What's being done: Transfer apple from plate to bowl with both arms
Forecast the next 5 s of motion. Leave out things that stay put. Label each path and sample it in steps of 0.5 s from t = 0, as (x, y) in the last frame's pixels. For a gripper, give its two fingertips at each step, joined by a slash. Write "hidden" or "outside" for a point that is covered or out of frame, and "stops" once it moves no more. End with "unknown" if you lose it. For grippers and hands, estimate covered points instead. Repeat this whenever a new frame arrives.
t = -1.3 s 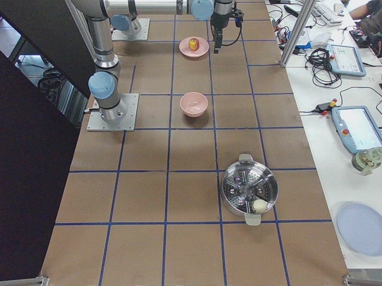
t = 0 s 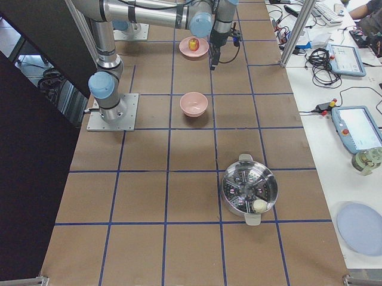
red-yellow apple: (193, 44) (193, 44) (193, 44) (193, 44) hidden hidden (191, 30) (193, 36) (197, 47) (201, 57) (202, 65)
pink bowl: (194, 104) (194, 104) (194, 104) (196, 100) (201, 90) (205, 81) (203, 73) (201, 70) stops
left gripper: outside outside outside (196, 38)/(197, 43) (196, 40)/(197, 45) (196, 42)/(196, 47) (195, 33)/(196, 37) (196, 34)/(198, 38) (198, 44)/(202, 49) (201, 53)/(207, 59) (199, 56)/(206, 63)
right gripper: (213, 70)/(213, 66) (206, 90)/(206, 84) (199, 109)/(199, 103) (197, 115)/(197, 109) (200, 103)/(201, 99) (204, 92)/(204, 90) (201, 83)/(201, 81) (204, 76)/(204, 74) (211, 72)/(211, 68) (219, 68)/(219, 63) (220, 67)/(220, 62)

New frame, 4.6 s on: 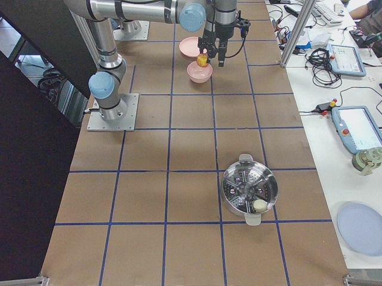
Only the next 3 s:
red-yellow apple: (202, 60) (201, 67) (200, 73) stops
right gripper: (221, 67)/(221, 62) (220, 66)/(220, 62) (218, 66)/(218, 61) (217, 59)/(217, 55) (216, 52)/(216, 48) stops

